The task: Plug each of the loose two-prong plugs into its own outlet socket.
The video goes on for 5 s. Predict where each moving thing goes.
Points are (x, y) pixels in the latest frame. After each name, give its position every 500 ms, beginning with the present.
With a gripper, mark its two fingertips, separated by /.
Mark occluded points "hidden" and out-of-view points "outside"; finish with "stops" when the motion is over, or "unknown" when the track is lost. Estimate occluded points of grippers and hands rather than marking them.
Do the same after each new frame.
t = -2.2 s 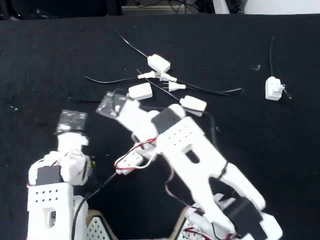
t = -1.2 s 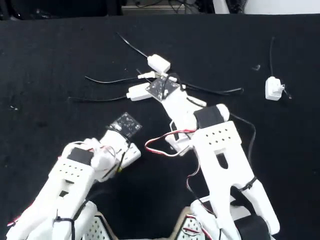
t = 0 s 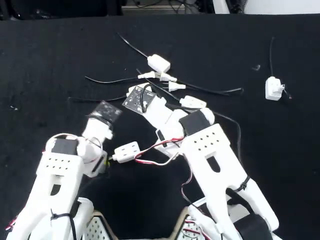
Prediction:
left gripper: (106, 164)/(99, 158) (106, 158)/(99, 152) (108, 151)/(98, 148) (83, 146)/(71, 148) (77, 152)/(64, 155) stops
right gripper: (162, 142)/(167, 138) (162, 142)/(167, 138) (149, 154)/(151, 149) (146, 154)/(146, 148) (142, 151)/(141, 146) (138, 149)/(136, 144) stops

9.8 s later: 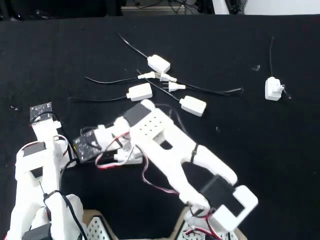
white two-prong plug with black cord: (126, 152) (131, 154) (132, 154) (132, 152) (133, 150) (132, 149) stops
left gripper: (77, 152)/(64, 155) (77, 152)/(64, 155) (77, 152)/(64, 155) (77, 152)/(64, 155) (71, 139)/(58, 143) (68, 133)/(55, 137) (70, 136)/(57, 140) (72, 140)/(59, 144) (75, 144)/(62, 146) (96, 141)/(80, 141) (115, 143)/(98, 140)
right gripper: (135, 152)/(134, 146) (140, 154)/(138, 149) (141, 154)/(139, 149) (141, 153)/(140, 147) (142, 151)/(141, 146) stops

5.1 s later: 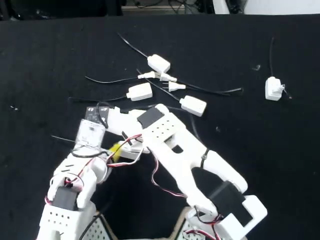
white two-prong plug with black cord: (132, 146) (132, 146) (132, 146) (132, 146) (132, 146) (132, 146) (132, 149) (134, 150) (142, 146) (141, 143) (140, 142)
left gripper: (118, 143)/(102, 140) (99, 135)/(81, 135) (100, 136)/(83, 136) (101, 137)/(86, 137) (103, 139)/(94, 137) (103, 143)/(95, 141) (100, 145)/(92, 146) (98, 146)/(90, 148) stops
right gripper: (142, 151)/(142, 145) (142, 151)/(142, 145) (142, 151)/(142, 145) (142, 151)/(142, 145) (141, 150)/(142, 145) (141, 150)/(142, 145) (141, 153)/(142, 147) (144, 155)/(145, 150) (151, 155)/(154, 151) (151, 153)/(154, 149) (150, 152)/(154, 148)

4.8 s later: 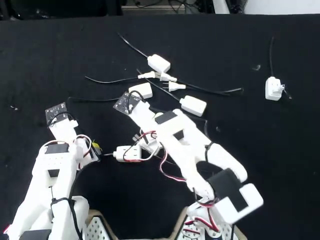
white two-prong plug with black cord: (140, 140) (140, 144) (140, 147) (140, 147) (144, 133) (140, 124) (137, 115) (132, 120) (127, 128) (123, 133) (122, 134)
left gripper: (98, 146)/(90, 148) (98, 146)/(90, 148) (98, 146)/(90, 148) (98, 146)/(90, 148) (98, 143)/(88, 143) (112, 124)/(96, 122) (127, 104)/(105, 101) (124, 106)/(102, 101) (117, 112)/(96, 106) (107, 107)/(85, 104) (108, 111)/(86, 107)
right gripper: (150, 151)/(154, 147) (150, 154)/(154, 150) (151, 157)/(154, 152) (150, 157)/(153, 152) (154, 144)/(158, 140) (151, 136)/(154, 132) (147, 129)/(151, 125) (143, 133)/(147, 129) (139, 140)/(142, 136) (136, 145)/(139, 140) (135, 145)/(139, 140)

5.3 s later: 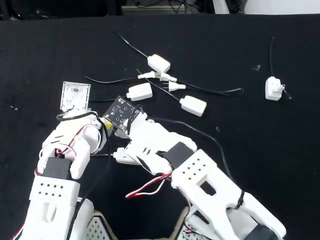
white outlet socket with black cord: (127, 155) (127, 155) (127, 155) (127, 155) (127, 155) (127, 155) (124, 142) (124, 136) (124, 136) (123, 133) (122, 131)
white two-prong plug with black cord: (122, 134) (122, 134) (122, 134) hidden hidden hidden (119, 121) (118, 121) (118, 119) (120, 117) (122, 116)
left gripper: (111, 118)/(90, 110) (117, 122)/(95, 113) (118, 127)/(97, 122) (118, 130)/(97, 125) (101, 143)/(85, 140) (100, 151)/(89, 148) (100, 149)/(89, 148) (109, 150)/(100, 148) (116, 149)/(109, 147) (113, 143)/(107, 141) (111, 139)/(106, 137)
right gripper: (135, 145)/(139, 140) (135, 145)/(139, 140) (135, 145)/(139, 140) (134, 149)/(138, 144) (134, 155)/(139, 151) (132, 170)/(135, 166) (132, 146)/(135, 142) (131, 134)/(135, 130) (132, 131)/(136, 127) (135, 131)/(139, 127) (137, 130)/(141, 127)

